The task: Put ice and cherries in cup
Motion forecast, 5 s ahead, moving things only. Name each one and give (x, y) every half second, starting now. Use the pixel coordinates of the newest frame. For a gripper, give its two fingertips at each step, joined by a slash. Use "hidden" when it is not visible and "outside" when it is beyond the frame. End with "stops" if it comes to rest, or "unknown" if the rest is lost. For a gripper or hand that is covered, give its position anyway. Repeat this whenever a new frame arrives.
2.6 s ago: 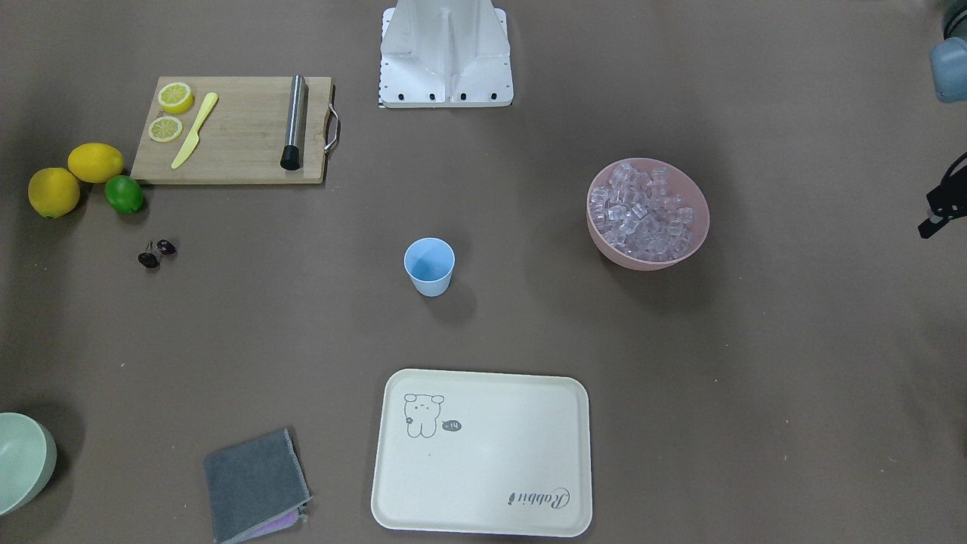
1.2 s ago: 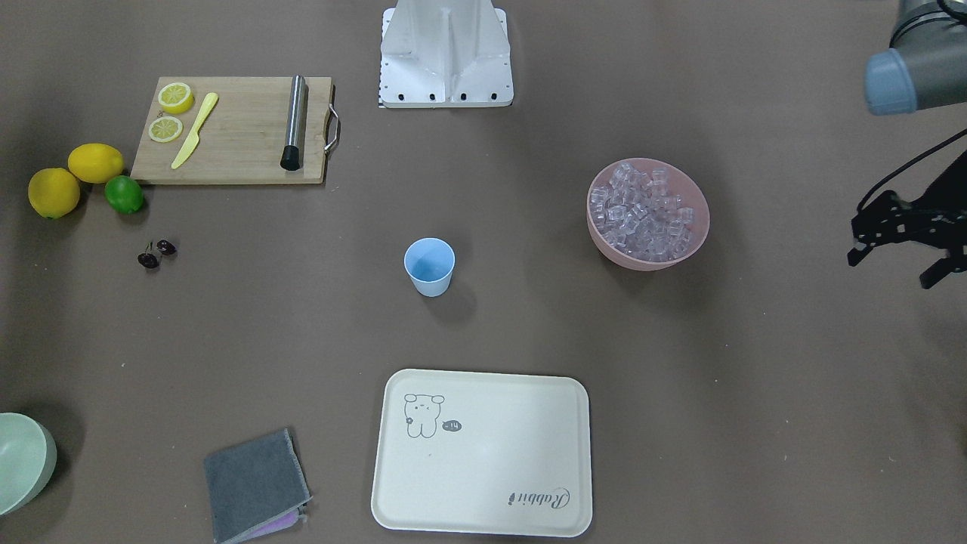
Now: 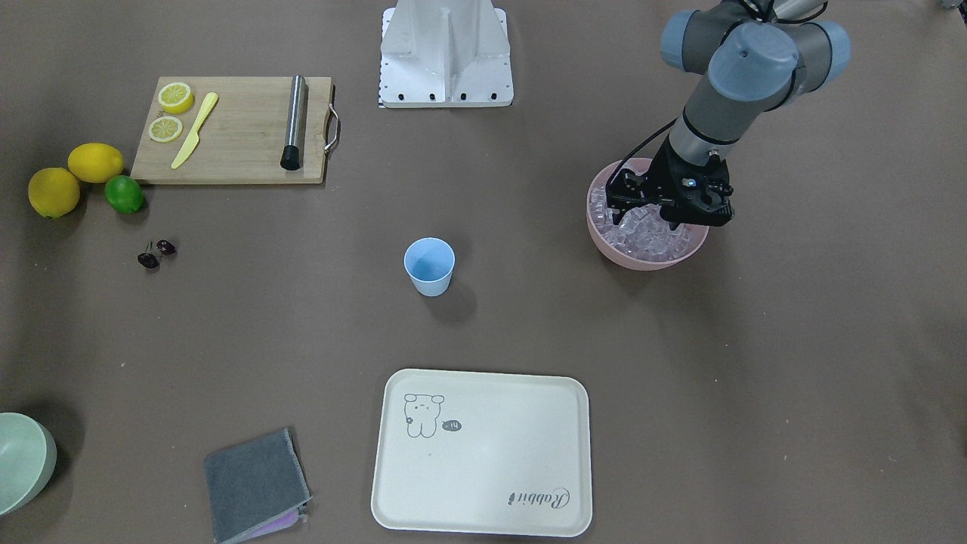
robot's left gripper: (670, 227)/(618, 222) (659, 221)/(612, 217) (655, 220)/(614, 218) (643, 218)/(619, 216) (637, 217)/(623, 216) (648, 216)/(615, 213) (660, 215)/(619, 213) (655, 212)/(616, 211) (651, 212)/(616, 211) (646, 212)/(619, 212) (644, 209)/(617, 208)

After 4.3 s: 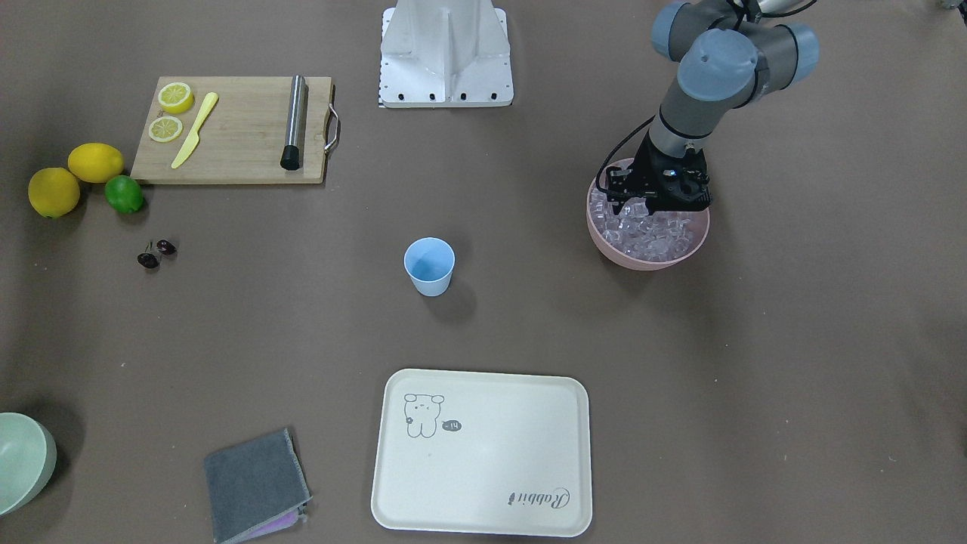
clear ice cube: (635, 209) (633, 203) (580, 220) (496, 251) (449, 263) (428, 267) stops
robot's left gripper: (649, 212)/(618, 212) (644, 211)/(618, 210) (634, 214)/(606, 212) (522, 253)/(489, 247) (453, 273)/(421, 268) (442, 266)/(412, 260) (445, 265)/(415, 260) (461, 263)/(404, 253) (534, 272)/(476, 262) (685, 257)/(630, 250) (696, 240)/(644, 235)

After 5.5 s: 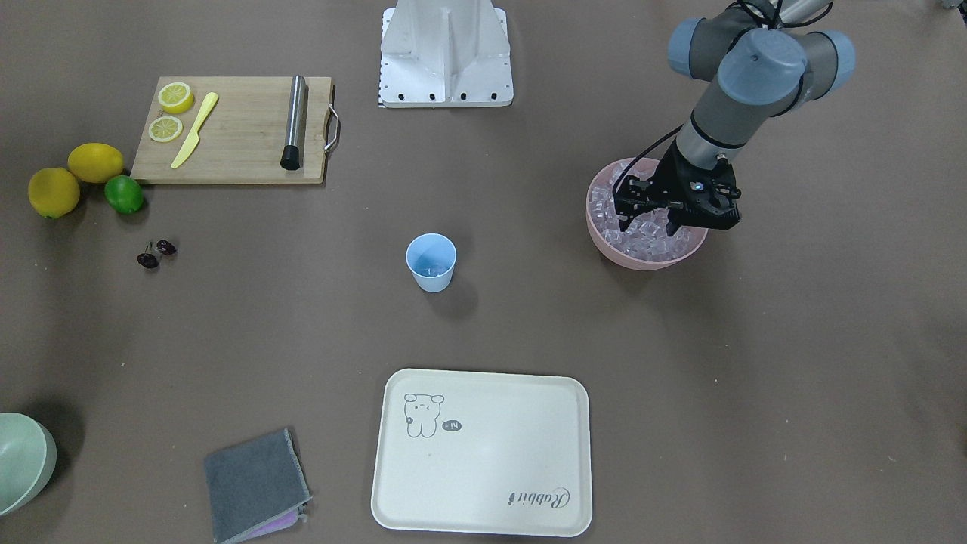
clear ice cube: (629, 225) (629, 225) (629, 225) (629, 225) (629, 225) (628, 219) (583, 215) (541, 218) (501, 229) (461, 240) (436, 250)
robot's left gripper: (670, 233)/(624, 228) (660, 229)/(620, 225) (657, 225)/(619, 221) (648, 224)/(619, 221) (642, 225)/(617, 222) (637, 221)/(622, 219) (616, 215)/(599, 212) (536, 221)/(518, 218) (477, 242)/(459, 239) (451, 250)/(434, 248) (447, 251)/(430, 248)

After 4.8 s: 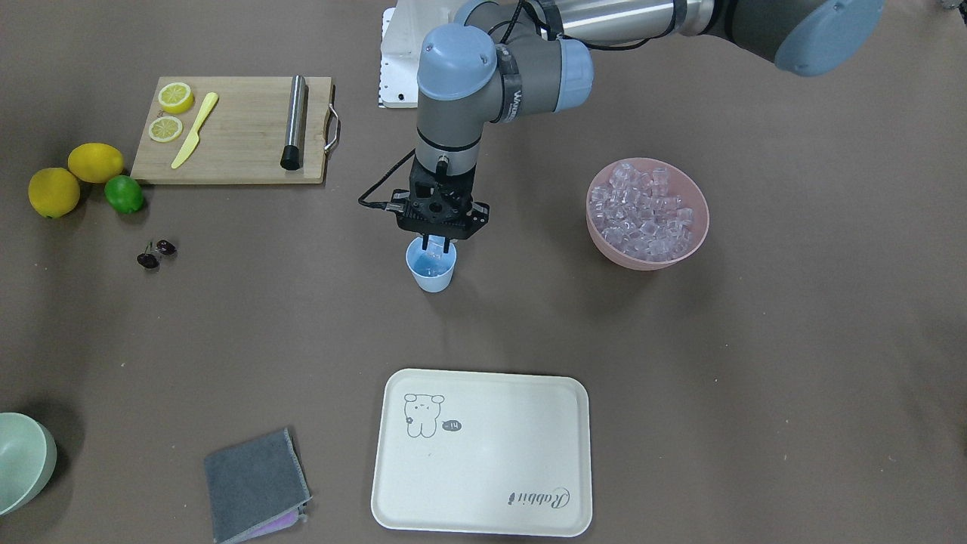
clear ice cube: (435, 248) (436, 254) (437, 261) stops
robot's left gripper: (447, 250)/(430, 247) (461, 254)/(420, 248) (533, 262)/(473, 253) (623, 272)/(563, 267) (639, 283)/(578, 278) (641, 289)/(581, 285) (643, 289)/(583, 285) (641, 290)/(581, 286) stops
robot's right gripper: outside outside outside (94, 229)/(34, 253) (164, 247)/(111, 275) (174, 248)/(122, 274) (183, 242)/(134, 268) (177, 242)/(132, 265) (166, 246)/(138, 261) (164, 248)/(142, 260) (162, 253)/(149, 260)

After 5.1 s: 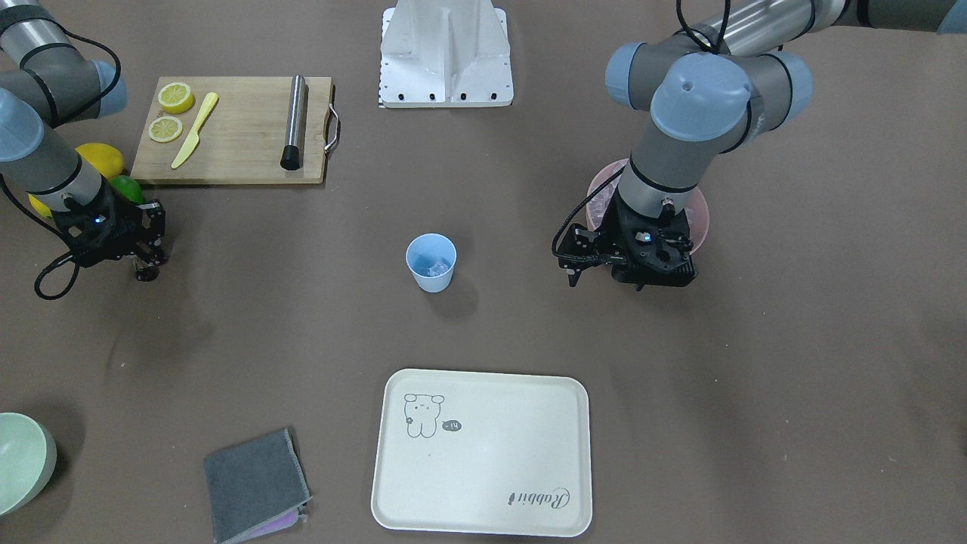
pair of dark cherries: (153, 266) (227, 256) (302, 247) (377, 238) (428, 231) (436, 237) (436, 245) (433, 252) (430, 259) stops
robot's left gripper: (635, 287)/(576, 282) (633, 286)/(574, 282) (631, 285)/(572, 280) (630, 284)/(571, 279) (629, 284)/(570, 279) (628, 286)/(570, 280) (634, 288)/(575, 282) (666, 291)/(606, 285) (813, 283)/(749, 273) outside/(942, 242) outside
robot's right gripper: (162, 254)/(150, 261) (160, 254)/(155, 258) (227, 247)/(221, 250) (386, 229)/(380, 232) (444, 222)/(438, 224) (450, 229)/(444, 232) (464, 222)/(420, 238) (459, 222)/(404, 242) (365, 252)/(305, 276) (88, 279)/(21, 316) outside

